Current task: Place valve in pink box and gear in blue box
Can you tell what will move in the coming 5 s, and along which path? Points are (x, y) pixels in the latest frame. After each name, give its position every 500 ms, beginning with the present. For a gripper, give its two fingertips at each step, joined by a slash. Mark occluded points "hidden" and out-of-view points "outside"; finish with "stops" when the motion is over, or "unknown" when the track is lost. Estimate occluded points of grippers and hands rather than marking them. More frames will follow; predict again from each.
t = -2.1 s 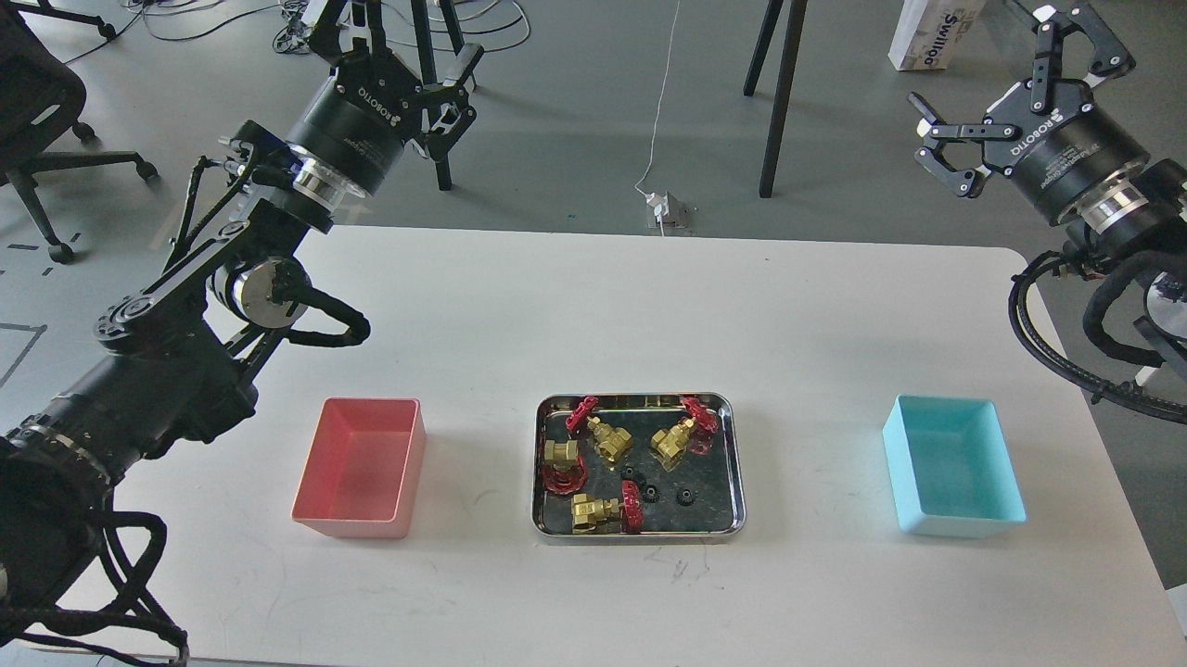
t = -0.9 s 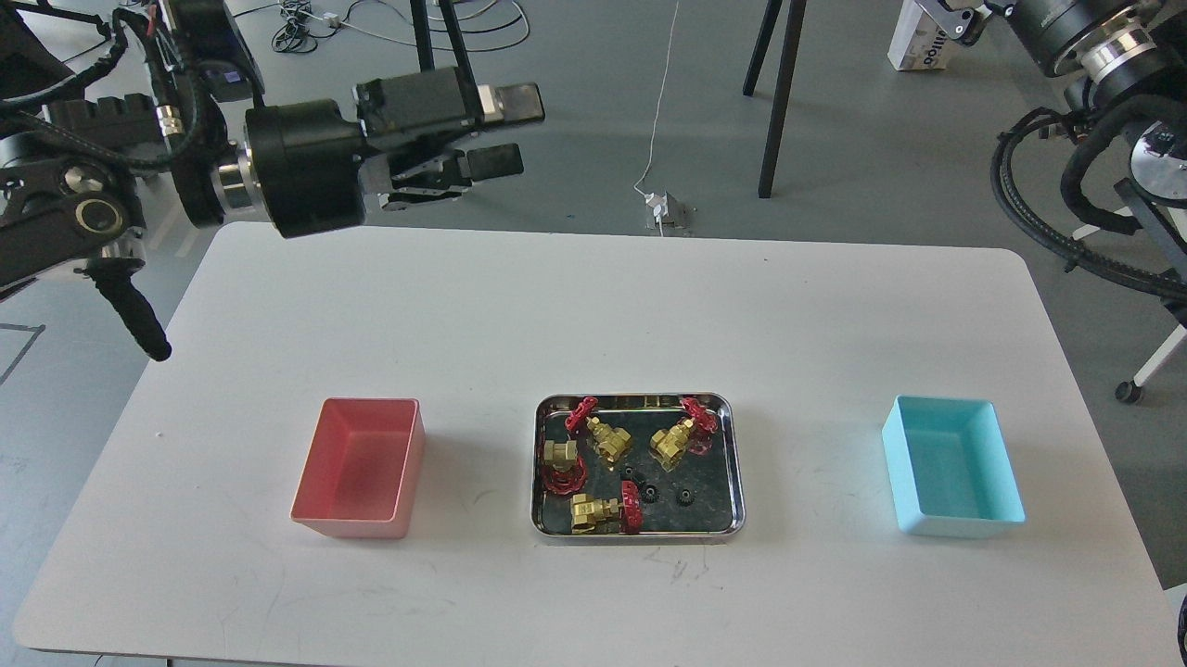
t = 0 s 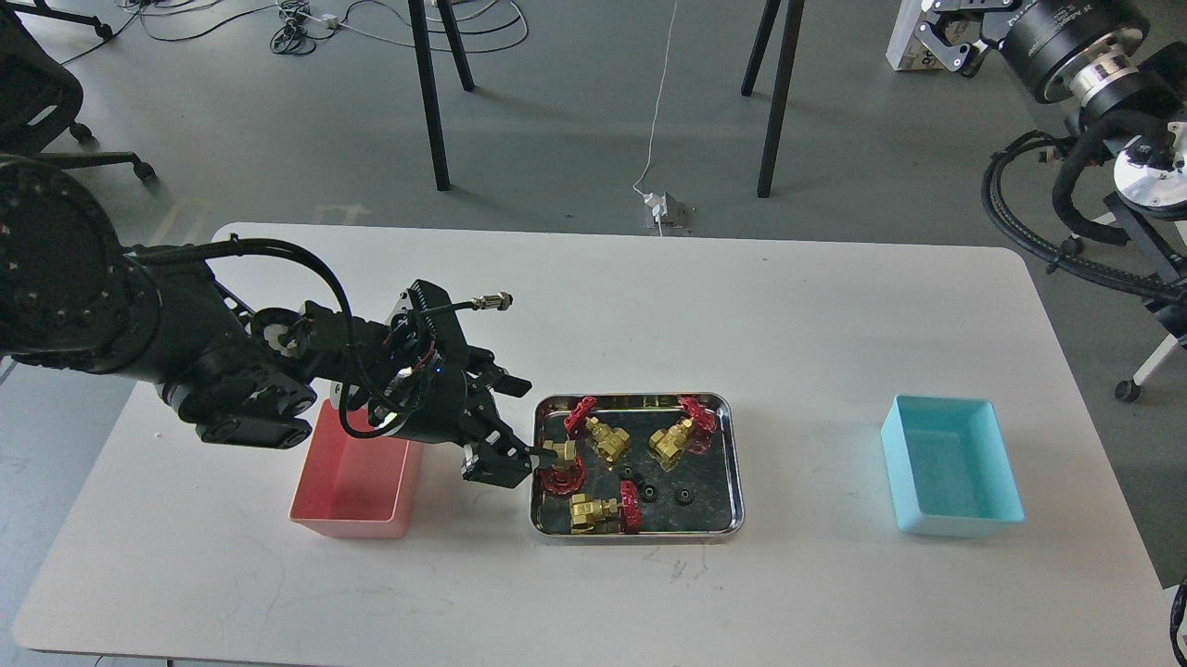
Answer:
brass valve with red handwheel: (562, 467) (562, 467) (562, 467) (560, 459) (555, 437) (550, 414) (457, 406) (356, 427) (366, 442) (379, 459) (382, 478)
robot's left gripper: (531, 451)/(506, 389) (537, 468)/(512, 415) (557, 476)/(538, 437) (551, 473)/(536, 443) (551, 463)/(546, 453) (549, 422)/(544, 415) (409, 373)/(404, 366) (334, 431)/(327, 424) (352, 448)/(343, 438) (365, 456)/(334, 421) (418, 232)/(378, 233)
robot's right gripper: outside outside outside/(917, 10) outside/(916, 25) outside/(914, 38) outside/(917, 35) outside/(937, 6) outside outside outside/(954, 3) outside/(926, 1)

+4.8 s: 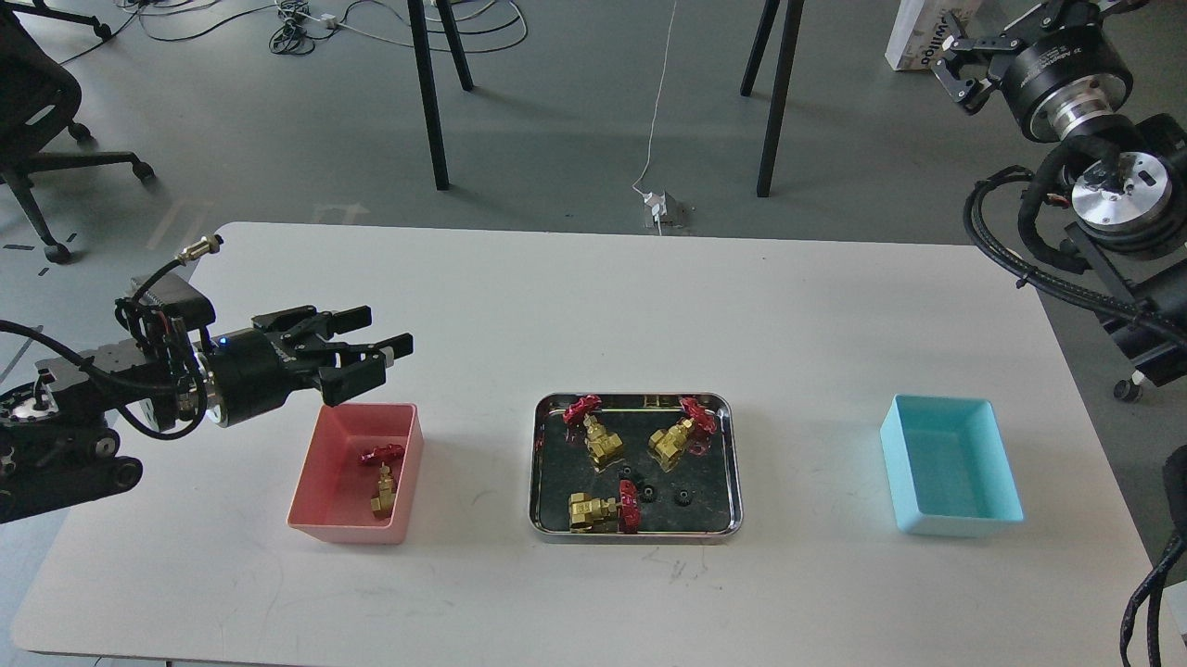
robot's left gripper: (397, 358)/(356, 333) outside outside outside/(523, 26) outside/(521, 36) outside/(520, 41) outside/(520, 45) outside/(520, 50) outside/(518, 59) outside/(518, 65) outside/(517, 69)
robot's right gripper: outside/(954, 8) (720, 75)/(746, 138) (729, 474)/(771, 427) (694, 496)/(718, 456) (675, 506)/(698, 468) (672, 512)/(691, 479) (672, 511)/(690, 483) (664, 505)/(676, 486) (669, 507)/(679, 490) stops

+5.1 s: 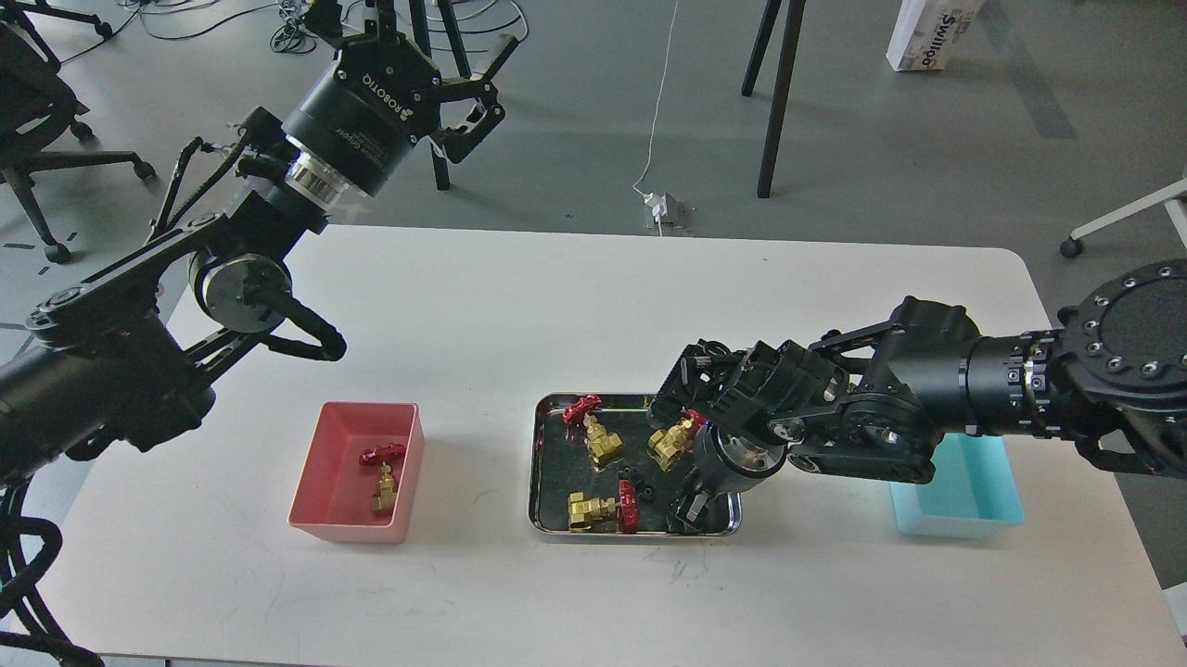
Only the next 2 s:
robot's left gripper: outside/(516, 70) outside/(515, 72) outside/(515, 75) outside/(515, 74) outside/(547, 83)
robot's right gripper: (677, 507)/(690, 482) (677, 516)/(689, 493) (682, 507)/(685, 501) (734, 354)/(738, 350) (955, 370)/(963, 366)

